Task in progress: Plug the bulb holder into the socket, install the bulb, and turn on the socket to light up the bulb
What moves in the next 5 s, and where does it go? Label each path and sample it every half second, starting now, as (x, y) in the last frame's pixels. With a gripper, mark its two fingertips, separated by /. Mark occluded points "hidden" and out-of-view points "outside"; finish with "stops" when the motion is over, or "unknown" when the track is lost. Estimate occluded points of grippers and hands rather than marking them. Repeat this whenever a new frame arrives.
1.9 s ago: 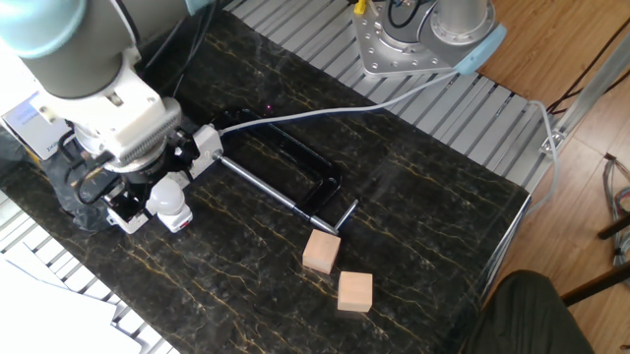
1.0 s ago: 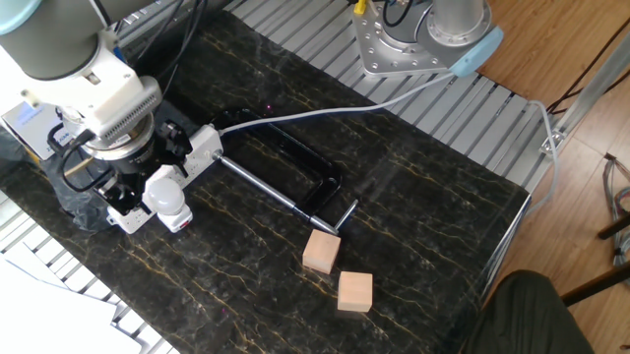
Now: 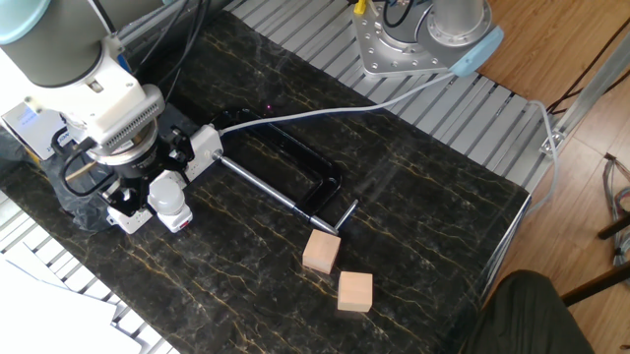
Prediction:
gripper: (186, 181)/(157, 209) (182, 185)/(160, 205) (179, 187)/(162, 201) (175, 190)/(164, 199) (172, 192)/(166, 196) (170, 192)/(170, 192) (177, 193)/(176, 193) (182, 194)/(181, 194) (181, 197)/(180, 197) (191, 198)/(158, 194) (193, 195)/(147, 193)

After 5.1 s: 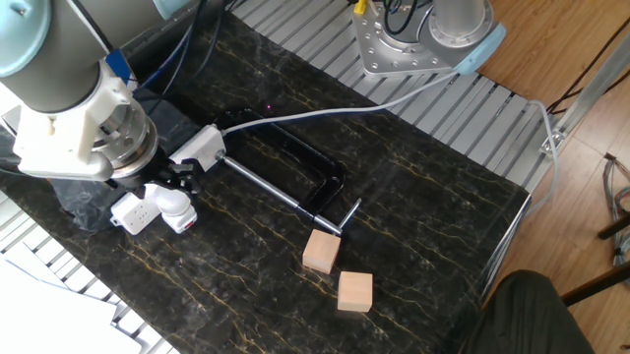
gripper: (193, 194)/(147, 193) (187, 198)/(144, 199) (186, 221)/(185, 221) (197, 242)/(197, 242) (197, 244)/(196, 244) (201, 233)/(200, 233) (199, 224)/(199, 224) (190, 219)/(190, 219) (184, 207)/(183, 207) (182, 201)/(181, 201) (196, 213)/(196, 213)

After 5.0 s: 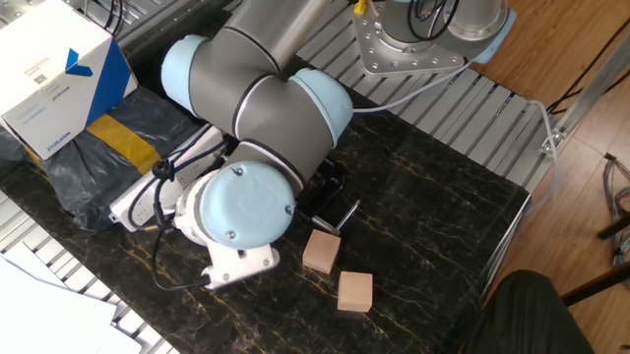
gripper: (197, 213)/(197, 214) (209, 216)/(208, 216) (199, 209)/(199, 210) (178, 197)/(164, 203) (172, 180)/(142, 196) (170, 177)/(134, 201) (171, 169)/(131, 199) (174, 172)/(134, 205) (183, 171)/(147, 205) (182, 172)/(149, 205) (179, 176)/(149, 206)

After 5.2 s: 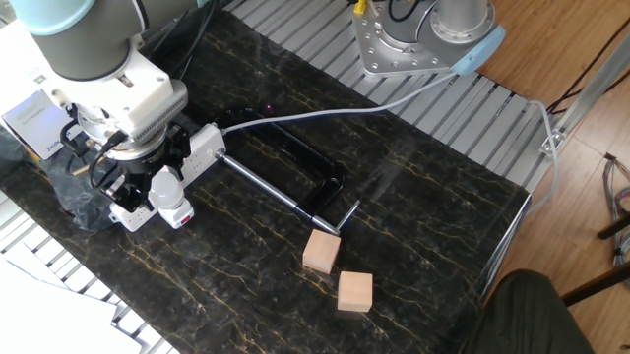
gripper: (178, 179)/(151, 205) (174, 185)/(157, 201) (173, 185)/(162, 194) (174, 187)/(168, 192) (172, 177)/(171, 178) (178, 177)/(177, 177) (177, 186)/(177, 186) (180, 190)/(173, 192) (186, 195)/(165, 201) (196, 190)/(147, 205) (192, 188)/(143, 209)

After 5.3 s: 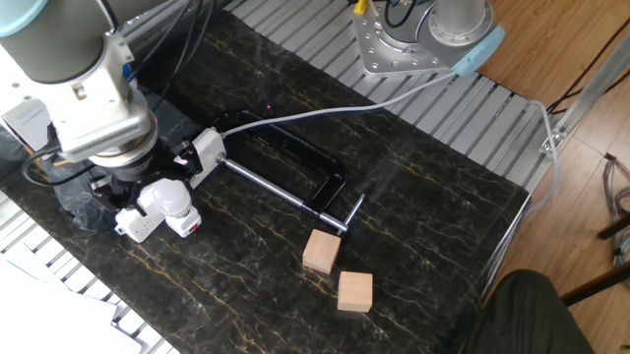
gripper: (190, 189)/(148, 210) (192, 187)/(154, 209) (186, 188)/(157, 205) (186, 191)/(164, 203) (186, 195)/(172, 201) (188, 197)/(177, 200) (191, 200)/(170, 201) (198, 200)/(158, 202) (200, 195)/(153, 201) (203, 187)/(155, 200) (204, 187)/(160, 207)

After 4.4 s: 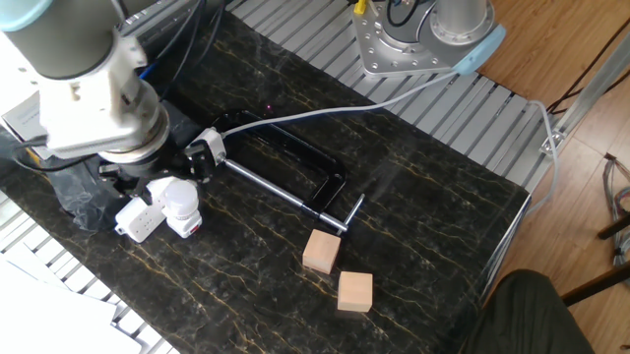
gripper: (204, 188)/(155, 199) (205, 188)/(160, 206) (200, 186)/(160, 207) (196, 188)/(162, 208) (191, 193)/(166, 208) (192, 197)/(174, 206) (196, 195)/(182, 200) (198, 192)/(188, 194) (198, 195)/(189, 197) (199, 202)/(190, 203) (197, 205)/(188, 204)

